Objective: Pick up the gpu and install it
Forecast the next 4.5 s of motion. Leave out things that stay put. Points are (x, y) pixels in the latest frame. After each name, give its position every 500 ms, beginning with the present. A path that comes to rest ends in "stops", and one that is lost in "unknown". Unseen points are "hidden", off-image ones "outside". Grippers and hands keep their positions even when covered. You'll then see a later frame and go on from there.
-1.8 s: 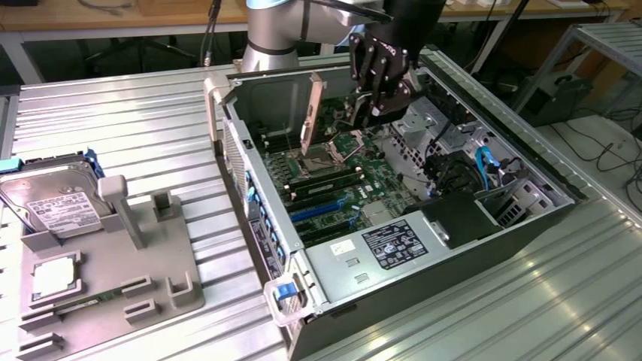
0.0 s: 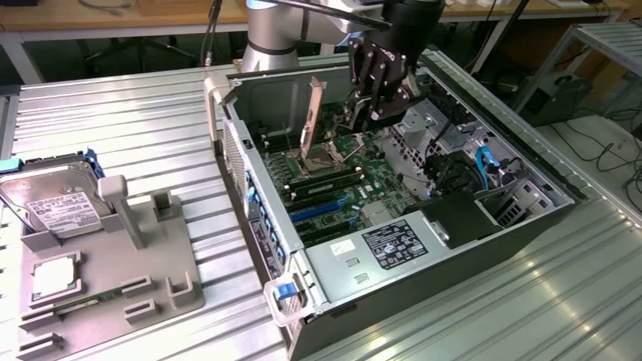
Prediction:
green graphics card with black fan: (357, 115) (357, 117) (357, 118) (356, 119) (356, 120) (356, 122) (356, 124) stops

